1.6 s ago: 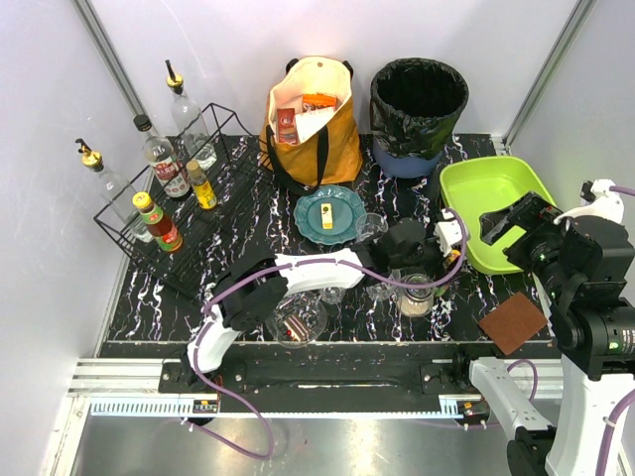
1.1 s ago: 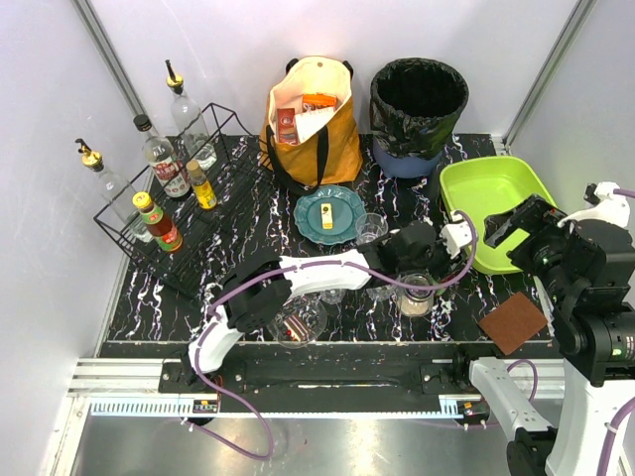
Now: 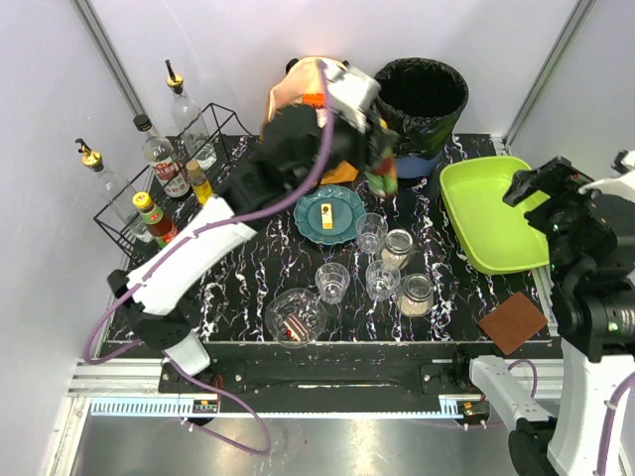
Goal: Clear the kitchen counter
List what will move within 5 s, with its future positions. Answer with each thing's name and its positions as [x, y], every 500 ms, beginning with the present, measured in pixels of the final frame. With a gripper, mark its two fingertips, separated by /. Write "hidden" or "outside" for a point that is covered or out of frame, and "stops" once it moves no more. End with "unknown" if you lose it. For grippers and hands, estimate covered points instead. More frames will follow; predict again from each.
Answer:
red sauce bottle with green label and yellow cap: [381, 163] [328, 157] [275, 151] [231, 146] stops
robot's left gripper: [381, 123]/[394, 132] [244, 94]/[260, 95] [205, 115]/[218, 113] [216, 120]/[229, 119] [216, 119]/[230, 118] [199, 92]/[236, 90] [238, 81]/[268, 94] [311, 178]/[333, 193] [285, 191]/[318, 198] [284, 188]/[317, 196] [279, 197]/[313, 206]
robot's right gripper: [520, 171]/[562, 194] [486, 161]/[522, 182] [483, 160]/[518, 181] [481, 160]/[516, 181] [481, 160]/[516, 181] [473, 162]/[508, 182] [433, 194]/[466, 206] [402, 261]/[437, 266] [402, 288]/[435, 292] stops

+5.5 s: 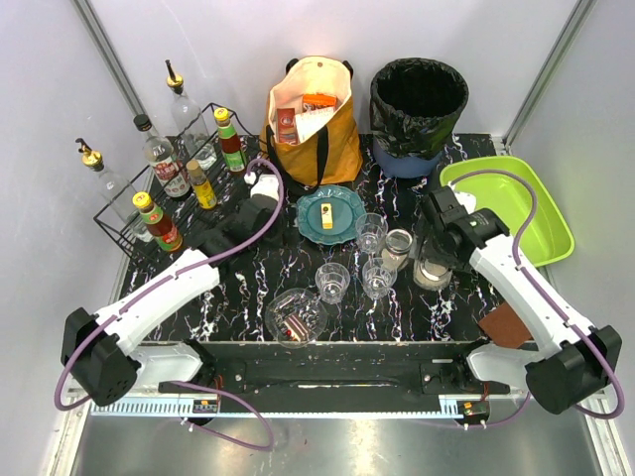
wide glass jar of grains: [433, 269] [438, 239] [422, 204] [379, 197] [312, 224] [263, 263] [260, 275] stops
clear glass plate: [296, 317] [296, 317] [296, 317] [312, 326] stops
chocolate layer cake slice: [296, 328] [296, 328] [296, 328] [312, 336] stops
robot's left gripper: [265, 232]/[295, 233] [249, 281]/[264, 280] [248, 311]/[259, 310] [269, 314]/[279, 313] [239, 279]/[263, 273] [184, 247]/[212, 236] [181, 244]/[211, 237] [178, 244]/[213, 237] [174, 243]/[214, 241] [171, 235]/[209, 238] [164, 229]/[201, 234]
robot's right gripper: [419, 257]/[452, 265] [425, 227]/[460, 237] [411, 195]/[445, 202] [374, 190]/[406, 194] [301, 219]/[330, 212] [250, 272]/[274, 254] [246, 281]/[269, 262] [246, 279]/[270, 256] [244, 280]/[266, 254] [251, 284]/[271, 256] [258, 288]/[276, 261]

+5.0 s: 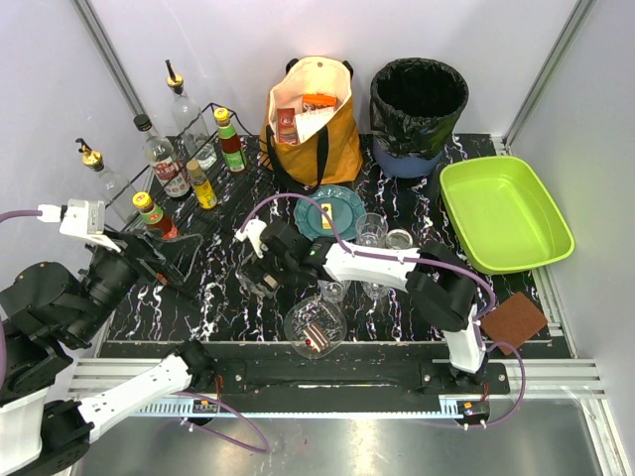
wide glass jar of grains: [258, 276] [257, 276] [255, 278] [255, 277] [255, 276] [254, 275] [251, 274] [245, 271] [235, 265] [225, 260] [216, 256]
robot's left gripper: [164, 229]/[202, 234] [174, 227]/[212, 233] [175, 226]/[214, 233] [177, 227]/[217, 233] [177, 227]/[217, 233] [177, 227]/[217, 233] [178, 226]/[218, 233] [167, 221]/[207, 227] [162, 219]/[203, 225] stops
robot's right gripper: [260, 286]/[278, 260] [261, 294]/[276, 268] [254, 298]/[275, 275] [262, 300]/[280, 275] [253, 291]/[271, 265] [248, 288]/[267, 263] [246, 286]/[264, 263] [234, 276]/[253, 254] [230, 277]/[249, 256] [220, 271]/[239, 249] [211, 269]/[230, 247]

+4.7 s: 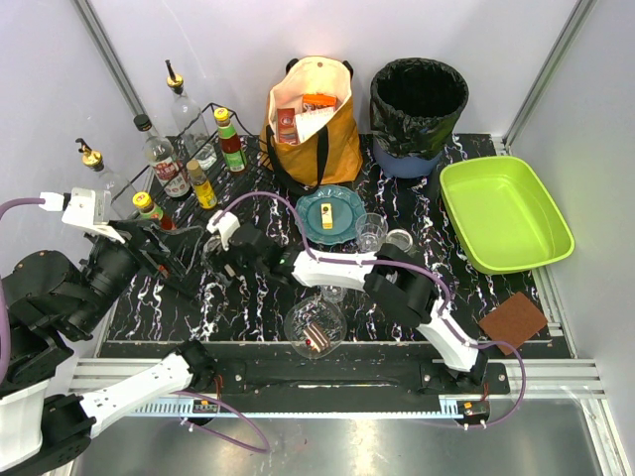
wide glass jar of grains: [221, 258] [214, 255] [211, 252] [210, 249] [210, 248] [209, 247] [209, 247] [209, 246] [205, 244] stops
robot's left gripper: [161, 218]/[202, 226] [158, 221]/[199, 228] [158, 221]/[199, 228] [158, 221]/[199, 228] [158, 221]/[199, 228] [159, 221]/[200, 228] [154, 224]/[195, 231] [160, 224]/[201, 232] [161, 224]/[202, 231] [163, 223]/[203, 231] [188, 222]/[227, 232]
robot's right gripper: [216, 270]/[235, 248] [209, 267]/[229, 246] [206, 262]/[226, 242] [202, 258]/[223, 238] [204, 262]/[228, 242] [205, 260]/[229, 239] [219, 250]/[220, 249] [223, 244]/[223, 244] [224, 251]/[224, 251] [227, 254]/[230, 252] [275, 221]/[305, 212]

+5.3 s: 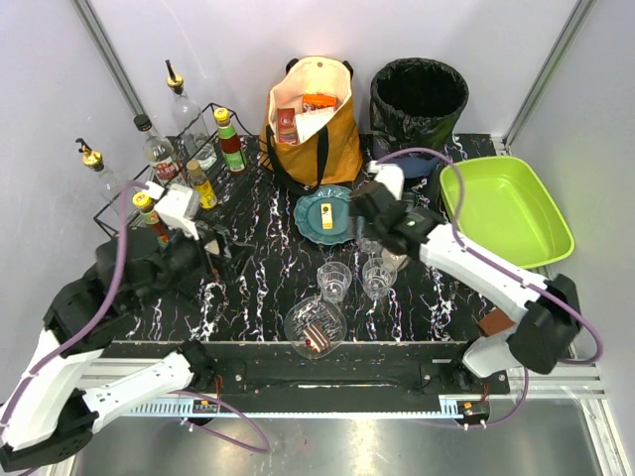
small glass jar of grains: [397, 249] [397, 249] [402, 247] [404, 245] [411, 239] [412, 232] [400, 208] [326, 222] [280, 266] [262, 279] [262, 280]
clear glass plate: [316, 327] [316, 327] [316, 327] [318, 328] [332, 331] [338, 332] stops
chocolate layer cake slice: [316, 338] [316, 338] [316, 338] [318, 339] [330, 342] [335, 342] stops
robot's left gripper: [219, 233]/[256, 246] [248, 295]/[282, 303] [257, 314]/[276, 314] [266, 333]/[274, 333] [291, 328]/[300, 329] [289, 314]/[305, 314] [259, 255]/[280, 251] [201, 204]/[228, 197] [173, 192]/[202, 185] [187, 194]/[217, 190] [186, 192]/[220, 189]
robot's right gripper: [356, 224]/[391, 224] [388, 241]/[422, 247] [392, 234]/[423, 245] [398, 234]/[422, 242] [404, 229]/[430, 236] [407, 227]/[433, 233] [400, 194]/[428, 200] [315, 217]/[342, 212] [273, 266]/[289, 247] [256, 283]/[265, 260] [250, 280]/[264, 250]

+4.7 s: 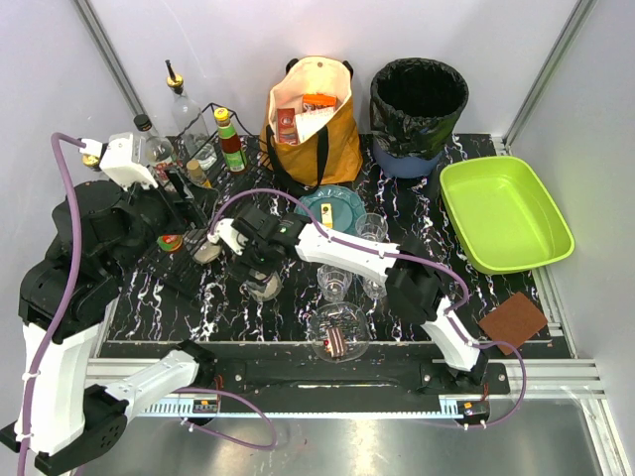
small glass jar of grains: [262, 280] [262, 280] [262, 279] [262, 278] [262, 277] [260, 275] [258, 273] [257, 264] [255, 249] [252, 234] [248, 227]
robot's left gripper: [187, 193]/[218, 190] [183, 188]/[217, 187] [178, 184]/[213, 182] [186, 186]/[222, 184] [196, 187]/[232, 186] [196, 188]/[232, 188] [195, 189]/[232, 188] [201, 191]/[237, 192] [211, 190]/[246, 193] [202, 185]/[238, 192] [189, 183]/[227, 189]
robot's right gripper: [254, 286]/[265, 256] [252, 266]/[273, 237] [248, 265]/[278, 248] [248, 280]/[278, 265] [252, 290]/[282, 275] [255, 292]/[279, 275] [254, 294]/[278, 275] [257, 280]/[280, 262] [252, 249]/[275, 232] [252, 247]/[273, 230] [249, 243]/[269, 224]

